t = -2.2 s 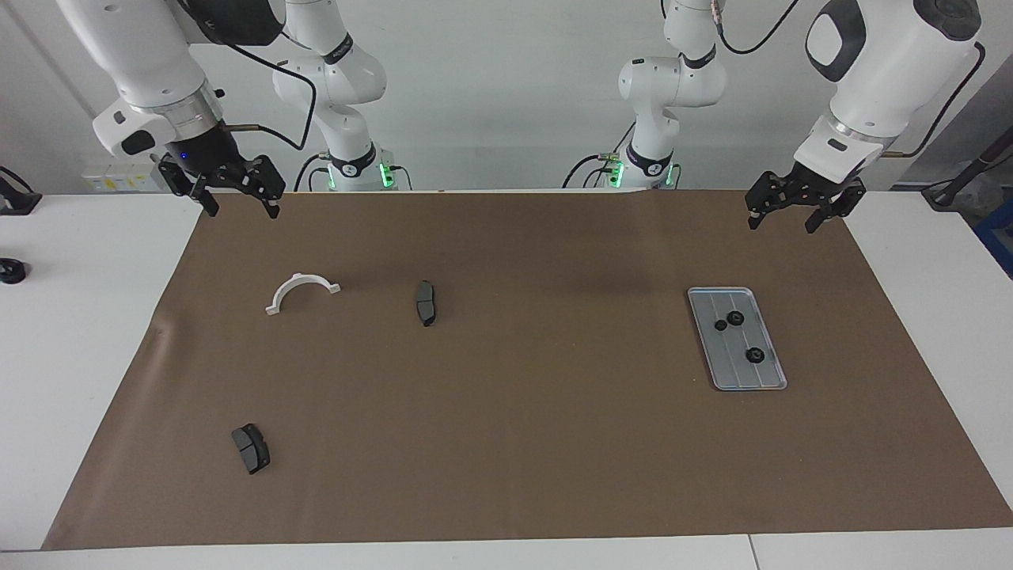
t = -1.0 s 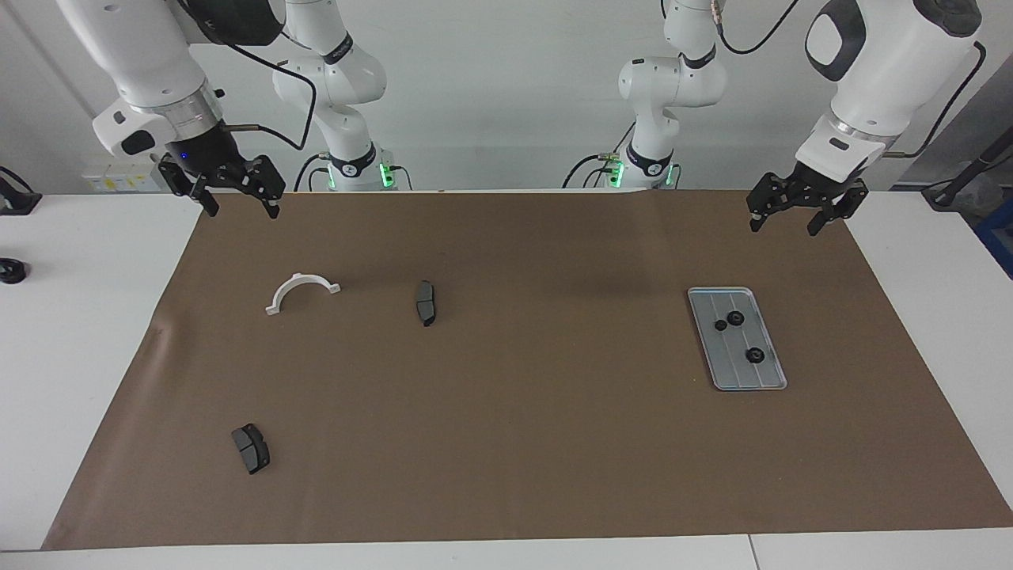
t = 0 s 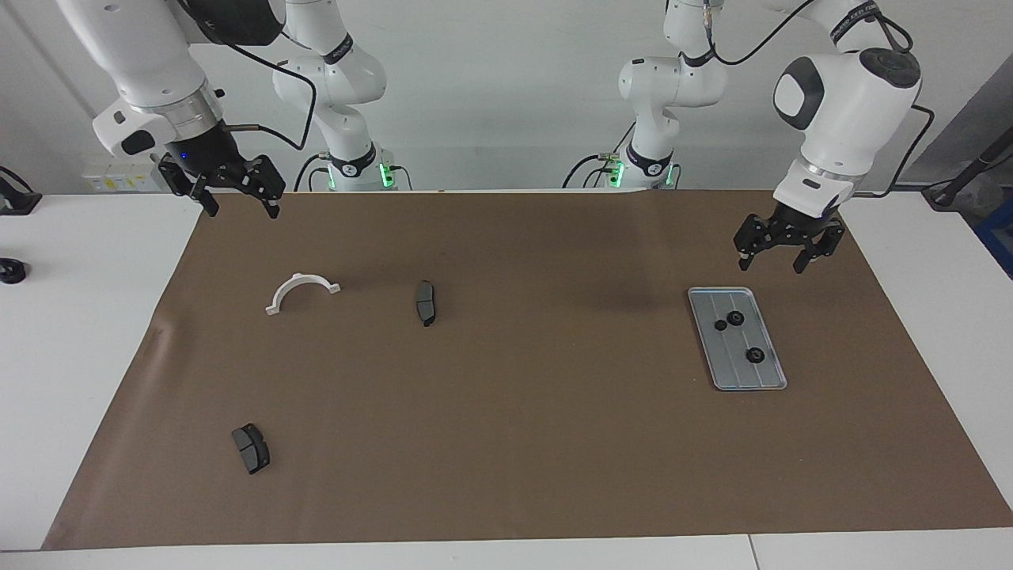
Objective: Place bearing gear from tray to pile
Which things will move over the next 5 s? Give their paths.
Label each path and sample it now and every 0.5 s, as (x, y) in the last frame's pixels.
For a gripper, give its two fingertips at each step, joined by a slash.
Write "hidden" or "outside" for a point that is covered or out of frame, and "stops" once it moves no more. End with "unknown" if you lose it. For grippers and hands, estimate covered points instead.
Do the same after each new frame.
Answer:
black bearing gear: (734, 318) (734, 318) (734, 318) (734, 318) (734, 318) (734, 318) (734, 318) (734, 318) (734, 318) (734, 320) (707, 326)
robot's left gripper: (747, 266)/(798, 268) (730, 297)/(777, 298) (723, 318)/(768, 318) (720, 323)/(763, 323) (726, 319)/(762, 317) (732, 319)/(760, 317) (733, 321)/(759, 318) (730, 321)/(754, 319) (733, 321)/(747, 320) (739, 324)/(753, 323) (674, 332)/(691, 333)

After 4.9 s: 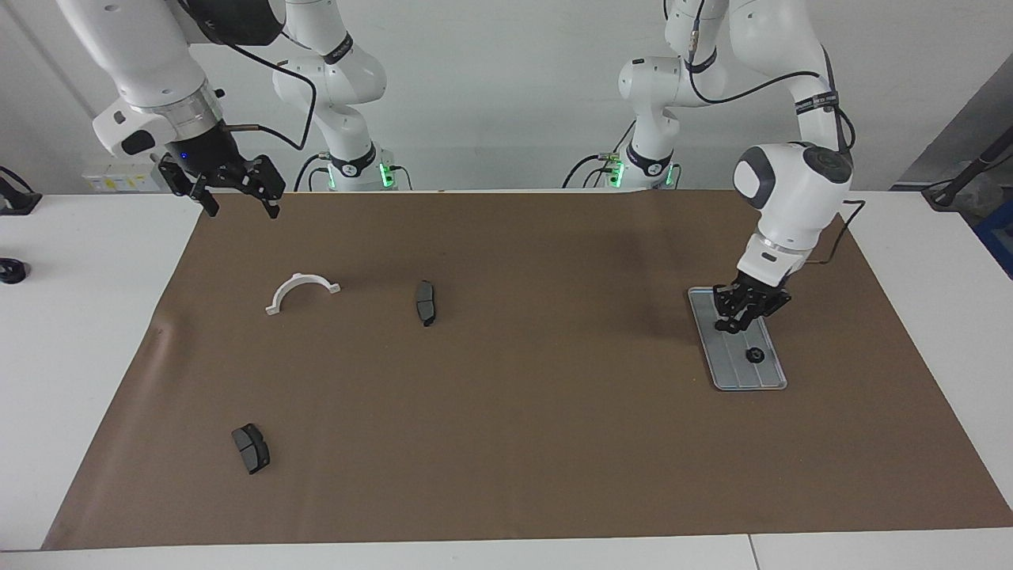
black bearing gear: (733, 325) (600, 332) (527, 348) (516, 356) stops
robot's left gripper: (693, 331)/(710, 332) (594, 333)/(610, 335) (518, 350)/(534, 352) (508, 357)/(525, 359) (501, 357)/(537, 360) (544, 348)/(590, 348) (644, 335)/(689, 333) (702, 344)/(744, 340) (714, 335)/(753, 331) (710, 332)/(741, 329) (718, 332)/(731, 330)
robot's right gripper: (216, 211)/(272, 214) (216, 211)/(272, 214) (216, 211)/(272, 214) (216, 211)/(272, 214) (216, 211)/(272, 214) (216, 211)/(272, 214) (189, 212)/(247, 216) (254, 232)/(314, 232) (377, 298)/(432, 292) (483, 345)/(529, 338) (498, 363)/(540, 356)

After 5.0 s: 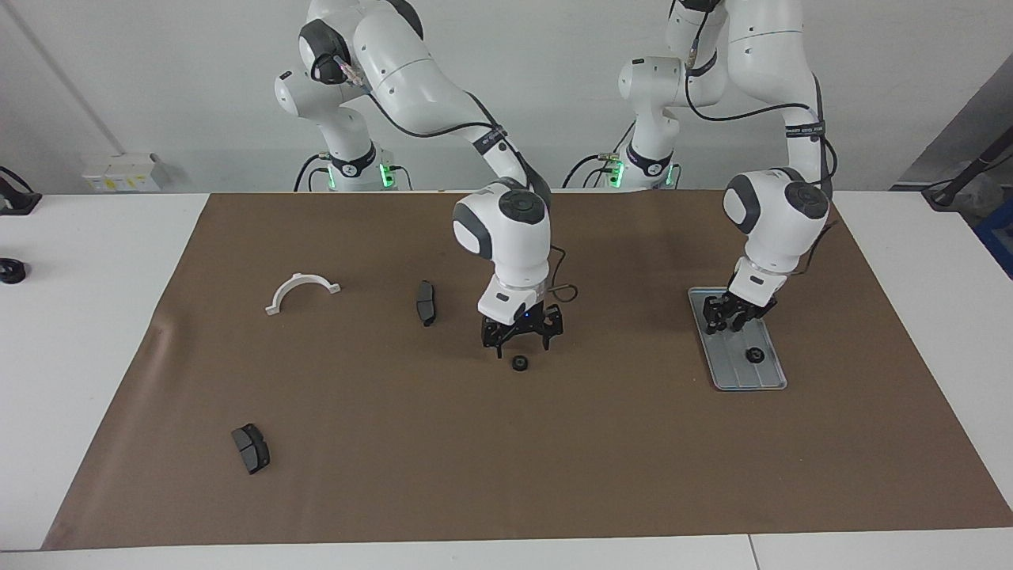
black bearing gear: (519, 363) (519, 363) (521, 363) (465, 349) (343, 350) (302, 362) stops
small black bearing gear: (720, 325) (725, 325) (728, 325) (662, 330) (569, 345) (527, 360) (516, 367) stops
robot's left gripper: (718, 332)/(732, 330) (725, 330)/(735, 329) (714, 329)/(725, 328) (662, 333)/(673, 333) (567, 349)/(578, 349) (512, 362)/(523, 362) (493, 355)/(532, 357) (552, 358)/(596, 356) (659, 343)/(704, 340) (729, 343)/(775, 342) (747, 347)/(789, 343)
robot's right gripper: (498, 362)/(540, 355) (504, 368)/(537, 362) (513, 367)/(529, 364) (471, 356)/(489, 355) (330, 349)/(349, 346) (282, 365)/(299, 361) (273, 369)/(307, 363) (330, 358)/(379, 349) (449, 345)/(498, 336) (490, 366)/(534, 360) (507, 370)/(524, 368)

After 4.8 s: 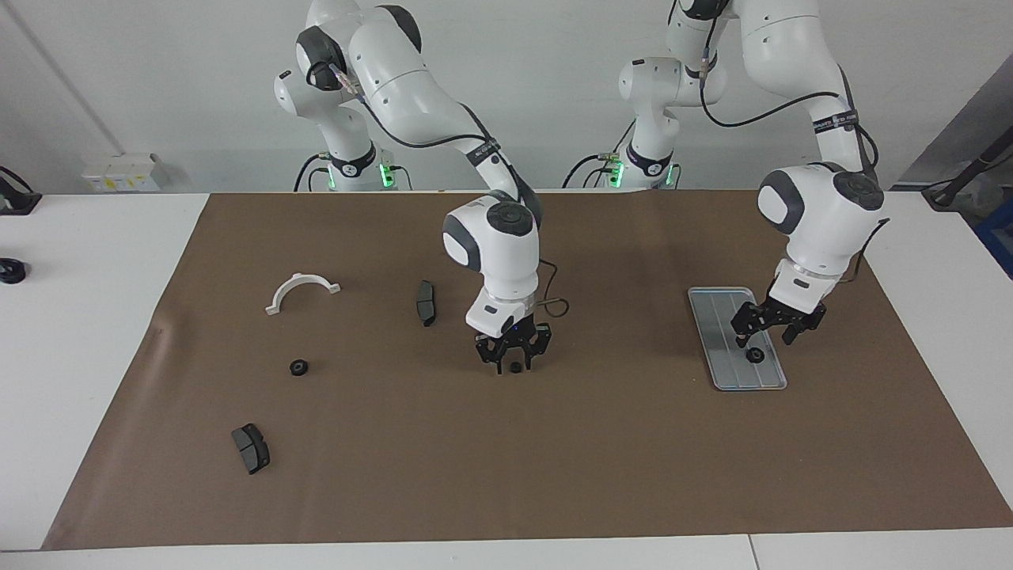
small black bearing gear: (516, 367) (516, 367) (516, 367) (513, 370) (427, 373) (344, 405) (335, 414) stops
black bearing gear: (755, 355) (755, 355) (755, 355) (754, 356) (755, 353) (634, 350) (548, 353) (514, 355) (510, 362) stops
robot's left gripper: (743, 345)/(786, 342) (741, 354)/(782, 350) (741, 359)/(771, 355) (747, 360)/(764, 358) (748, 356)/(765, 356) (629, 353)/(646, 354) (537, 356)/(553, 357) (497, 358)/(519, 360) (523, 351)/(568, 353) (628, 309)/(675, 312) (717, 275)/(766, 280)
robot's right gripper: (498, 371)/(526, 367) (510, 368)/(526, 366) (509, 369)/(525, 367) (510, 371)/(521, 369) (402, 376)/(415, 375) (336, 406)/(348, 405) (325, 416)/(345, 414) (328, 375)/(378, 371) (399, 350)/(448, 346) (470, 349)/(516, 343) (489, 377)/(530, 369)

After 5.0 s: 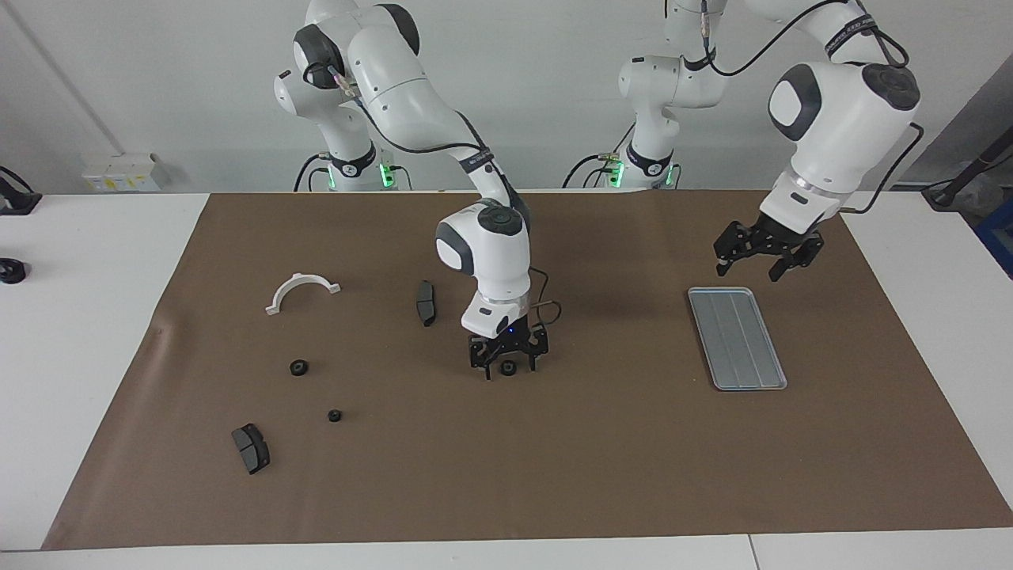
black bearing gear: (508, 367) (508, 367) (508, 367) (511, 367) (448, 359) (342, 341) (332, 337) stops
robot's left gripper: (724, 272)/(772, 277) (775, 245)/(827, 247) (781, 222)/(834, 225) (778, 216)/(831, 219) (777, 216)/(830, 219) (766, 215)/(820, 220) (758, 209)/(812, 214) (756, 206)/(810, 211) (764, 201)/(819, 205) stops
robot's right gripper: (489, 377)/(529, 369) (493, 377)/(524, 371) (493, 375)/(522, 370) (501, 375)/(517, 372) (413, 359)/(432, 357) (317, 343)/(335, 340) (324, 345)/(349, 342) (281, 345)/(329, 346) (221, 289)/(275, 293) (164, 208)/(220, 212) (166, 207)/(223, 213)

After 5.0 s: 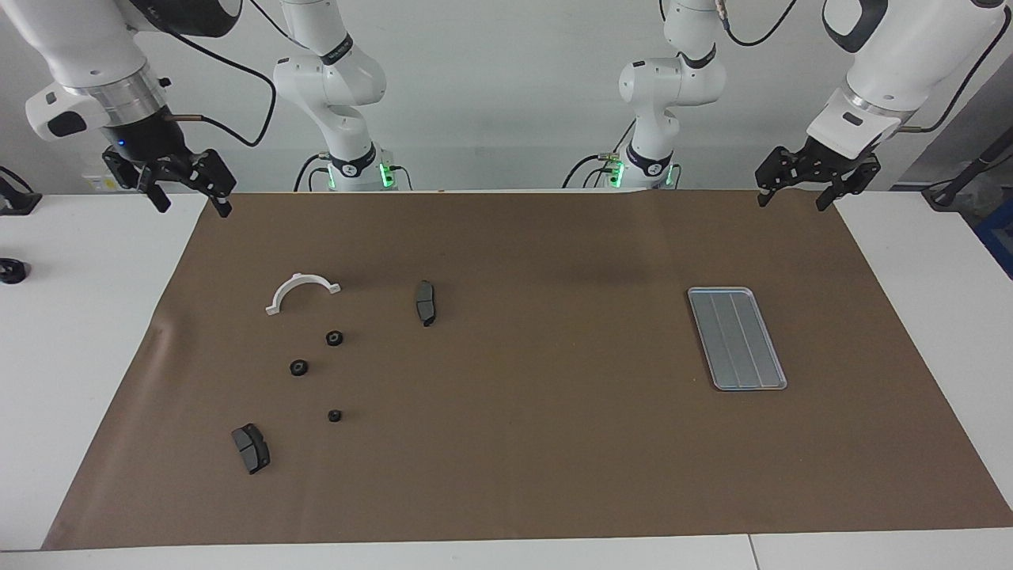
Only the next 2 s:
robot's right gripper: (166, 207)/(223, 212) (198, 215)/(256, 220) (210, 216)/(267, 220) (205, 208)/(262, 212) (205, 203)/(261, 207)

